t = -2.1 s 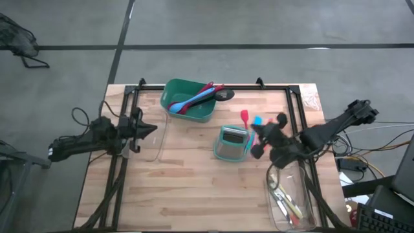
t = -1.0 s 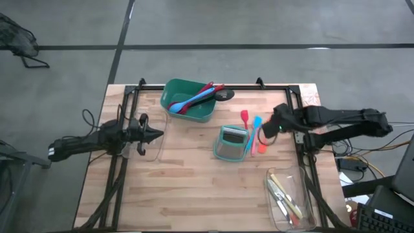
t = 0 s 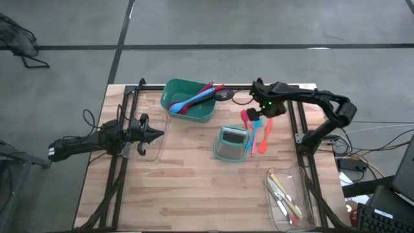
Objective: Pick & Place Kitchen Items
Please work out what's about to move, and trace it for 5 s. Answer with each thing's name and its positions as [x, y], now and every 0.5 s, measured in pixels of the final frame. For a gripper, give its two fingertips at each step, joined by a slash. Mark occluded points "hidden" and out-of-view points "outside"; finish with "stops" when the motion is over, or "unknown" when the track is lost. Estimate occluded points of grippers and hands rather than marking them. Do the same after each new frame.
small turquoise silicone spoon: [254, 133] [256, 133] [259, 133] [261, 133] [264, 131] [266, 126] [263, 119] [252, 108] [237, 93] [202, 101] [187, 122]
robot's right gripper: [255, 121]/[267, 119] [254, 124]/[266, 121] [253, 124]/[263, 122] [256, 123]/[261, 122] [258, 121]/[261, 120] [260, 113]/[263, 113] [264, 106]/[266, 106] [247, 96]/[249, 95] [235, 85]/[236, 83] [201, 98]/[202, 95] [180, 122]/[181, 119]

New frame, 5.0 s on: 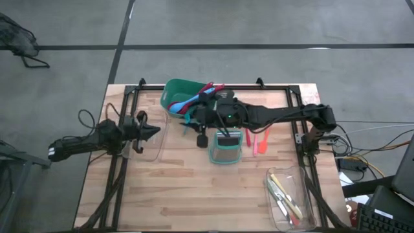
small turquoise silicone spoon: [187, 122] [184, 129] [184, 128] [185, 128] [185, 128] [182, 126] [160, 119] [146, 123] [155, 138] stops
robot's left gripper: [162, 130]/[162, 130] [159, 127]/[159, 128] [173, 131]/[171, 138] [186, 133]/[185, 141] [186, 137]/[186, 138] [184, 135]/[183, 137] [155, 130]/[155, 131] [137, 135]/[138, 136] [146, 134]/[151, 138] [172, 124]/[172, 132] [182, 132]/[181, 141]
robot's right gripper: [180, 122]/[181, 119] [178, 126]/[178, 122] [178, 124]/[178, 120] [178, 124]/[178, 121] [178, 125]/[179, 121] [181, 127]/[182, 119] [199, 133]/[201, 121] [227, 112]/[232, 103] [239, 105]/[246, 97] [256, 105]/[264, 100] [267, 123]/[276, 119]

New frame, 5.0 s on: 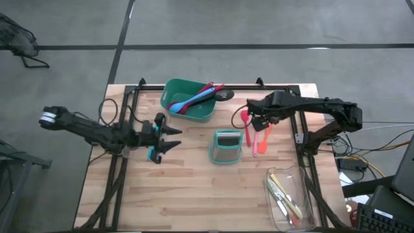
orange silicone brush: [265, 137] [265, 137] [265, 137] [265, 137] [265, 137] [265, 137] [265, 137] [264, 137] [258, 126] [251, 112] [232, 105]
teal box grater: [226, 146] [226, 147] [226, 148] [226, 148] [225, 148] [225, 151] [224, 154] [224, 155] stops
robot's right gripper: [267, 123]/[276, 119] [263, 137]/[272, 134] [262, 142]/[272, 141] [261, 144]/[268, 143] [264, 141]/[264, 141] [262, 142]/[262, 142] [260, 146]/[267, 144] [261, 148]/[270, 145] [261, 147]/[263, 146] [258, 129]/[260, 128] [231, 116]/[233, 113]

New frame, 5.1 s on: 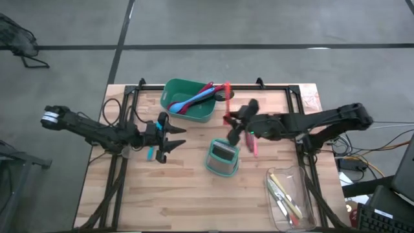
orange silicone brush: [227, 105] [186, 118] [183, 117] [179, 122] [168, 121] [157, 120] [146, 119] [148, 134] [154, 142] [157, 143] [158, 144]
robot's left gripper: [186, 130]/[185, 140] [186, 124]/[188, 134] [187, 128]/[187, 138] [187, 130]/[187, 139] [187, 135]/[187, 136] [181, 136]/[181, 136] [140, 137]/[141, 138] [134, 146]/[135, 147] [140, 144]/[144, 149] [172, 139]/[171, 147] [185, 154]/[182, 164]
robot's right gripper: [224, 117]/[226, 114] [188, 127]/[190, 123] [185, 126]/[186, 123] [181, 130]/[182, 127] [179, 135]/[181, 131] [197, 137]/[202, 124] [213, 131]/[220, 119] [218, 127]/[224, 117] [224, 122]/[231, 108] [252, 110]/[262, 102] [259, 116]/[270, 111]

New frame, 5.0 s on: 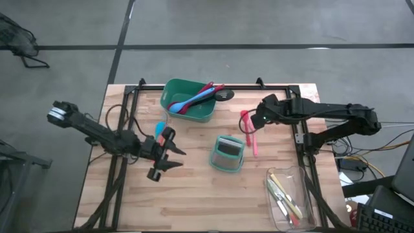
pink silicone spatula: [254, 137] [254, 137] [254, 137] [254, 137] [254, 137] [257, 136] [263, 132] [261, 124] [245, 130] [223, 150] [202, 157]
robot's left gripper: [185, 154]/[182, 164] [188, 160]/[184, 170] [188, 161]/[184, 171] [189, 161]/[185, 171] [188, 163]/[184, 173] [188, 163]/[184, 173] [188, 164]/[184, 174] [190, 162]/[187, 172] [191, 158]/[188, 168] [192, 156]/[190, 165] [193, 153]/[191, 162]
robot's right gripper: [259, 116]/[270, 111] [256, 120]/[265, 117] [251, 125]/[263, 120] [248, 126]/[259, 121] [250, 127]/[258, 124] [253, 127]/[257, 126] [257, 123]/[258, 123] [256, 106]/[256, 106] [244, 114]/[245, 113] [216, 144]/[216, 143] [187, 159]/[187, 158]

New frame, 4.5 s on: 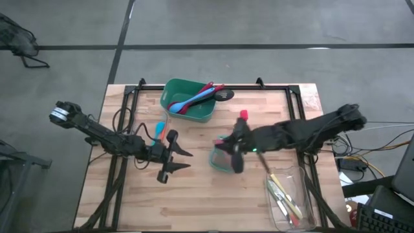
pink silicone spatula: [223, 150] [202, 157] [189, 159] [184, 154] [185, 158] [186, 161] [161, 143] [145, 132] [156, 135] stops
robot's left gripper: [192, 156]/[190, 165] [193, 153]/[191, 162] [193, 156]/[191, 165] [193, 155]/[191, 165] [192, 159]/[192, 161] [189, 160]/[188, 161] [154, 126]/[154, 127] [144, 130]/[146, 132] [150, 128]/[154, 132] [187, 140]/[189, 147] [198, 157]/[198, 164]
robot's right gripper: [216, 144]/[216, 143] [187, 159]/[187, 158] [183, 155]/[183, 154] [181, 152]/[181, 151] [181, 153]/[181, 153] [192, 162]/[192, 156] [204, 162]/[205, 151] [213, 152]/[215, 141] [222, 140]/[225, 131] [247, 119]/[252, 113] [263, 105]/[268, 102]

